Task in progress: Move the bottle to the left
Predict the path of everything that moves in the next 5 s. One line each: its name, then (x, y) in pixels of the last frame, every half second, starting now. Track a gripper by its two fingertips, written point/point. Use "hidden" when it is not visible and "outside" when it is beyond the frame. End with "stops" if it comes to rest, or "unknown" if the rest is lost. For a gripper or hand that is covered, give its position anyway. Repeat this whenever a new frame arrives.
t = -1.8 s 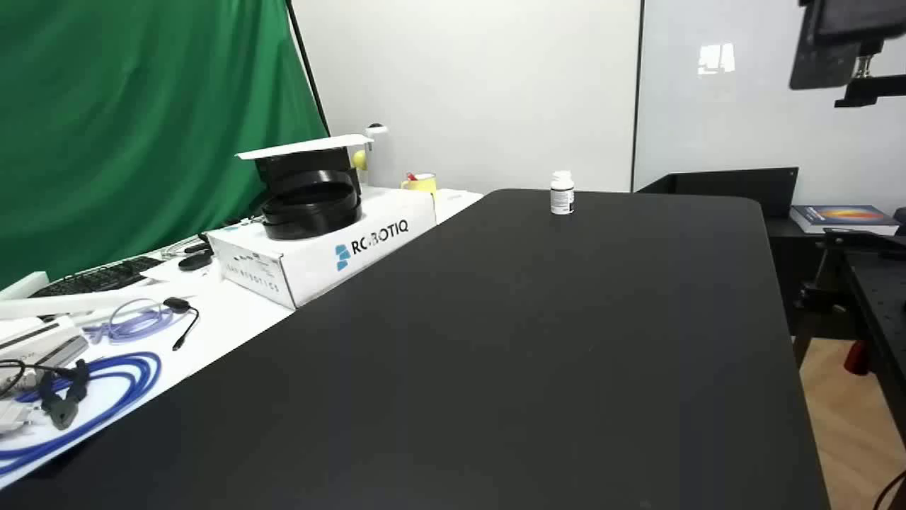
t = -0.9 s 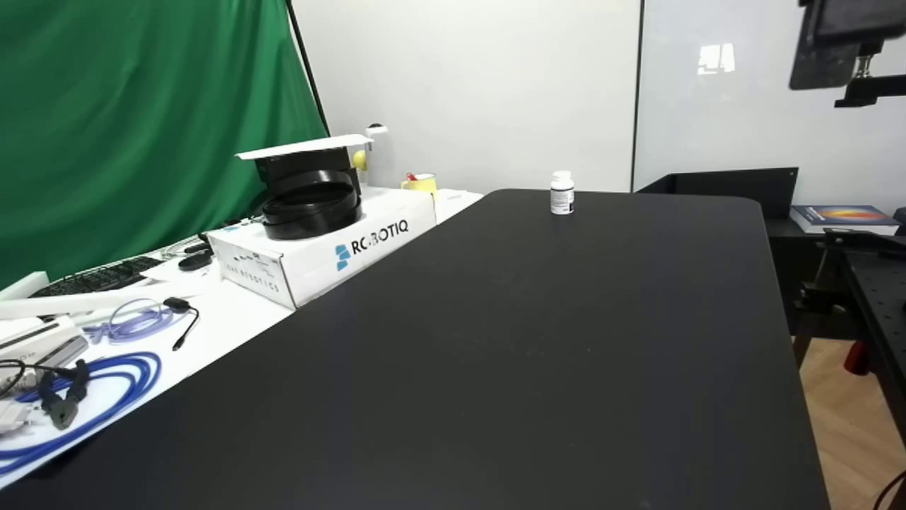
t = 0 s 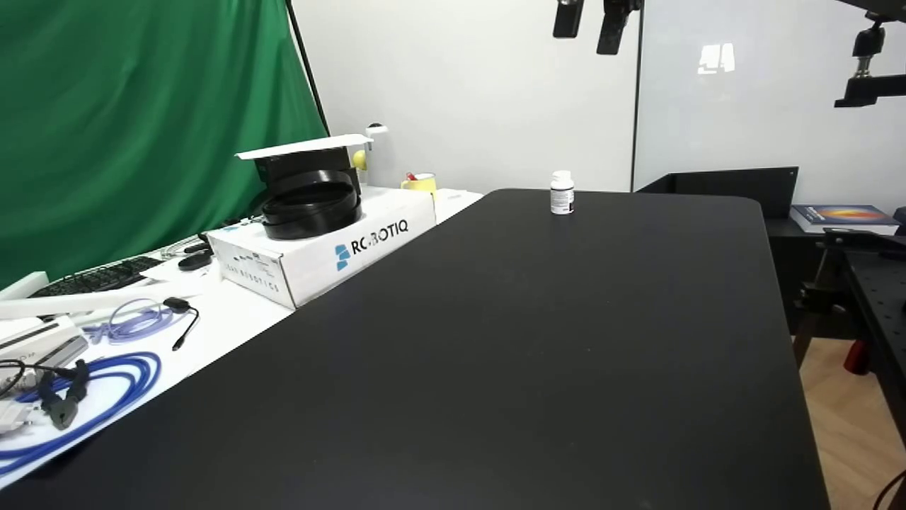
gripper: (602, 54)/(563, 39) (556, 57)/(515, 49) (571, 37)/(531, 33) (597, 48)/(561, 48) (599, 68)/(564, 70) (587, 72)/(552, 74) (544, 128)/(513, 134) (568, 132)/(537, 145) (595, 147)/(563, 160) (589, 158)/(557, 166) (585, 167)/(553, 174)

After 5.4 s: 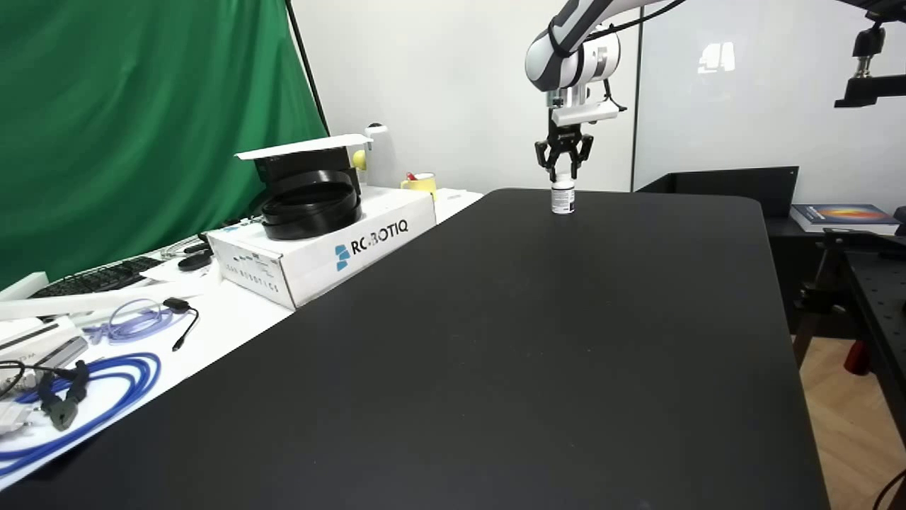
white pill bottle: (563, 193) (549, 187) (518, 178) (465, 174) (452, 193) (514, 209) (614, 214) (647, 228) (679, 242) (684, 255) (688, 267)
gripper: (574, 178)/(554, 181) (566, 178)/(550, 181) (528, 158)/(513, 161) (469, 156)/(452, 158) (438, 175)/(420, 178) (503, 185)/(490, 191) (616, 189)/(612, 195) (665, 206)/(666, 216) (673, 214)/(675, 224) (676, 230)/(680, 241) (679, 243)/(684, 255)

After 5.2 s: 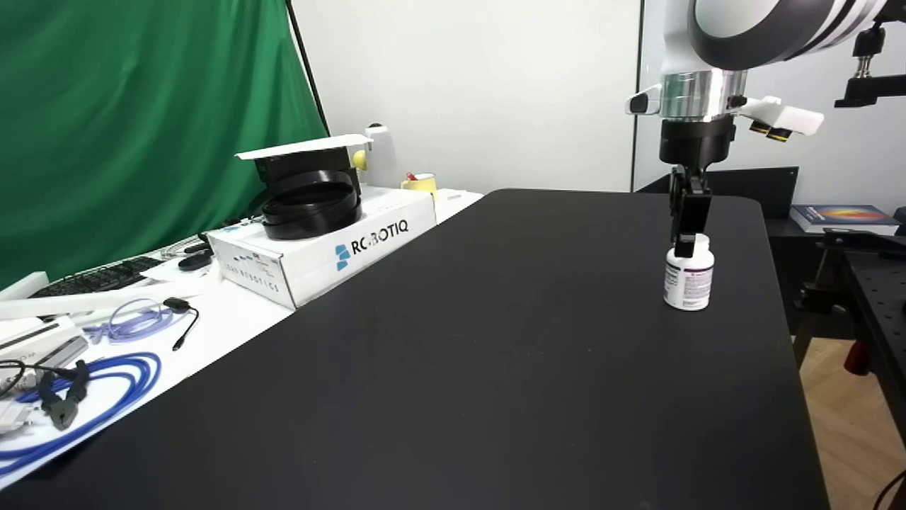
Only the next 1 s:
gripper: (679, 241)/(684, 255) (666, 209)/(675, 230) (657, 159)/(666, 172)

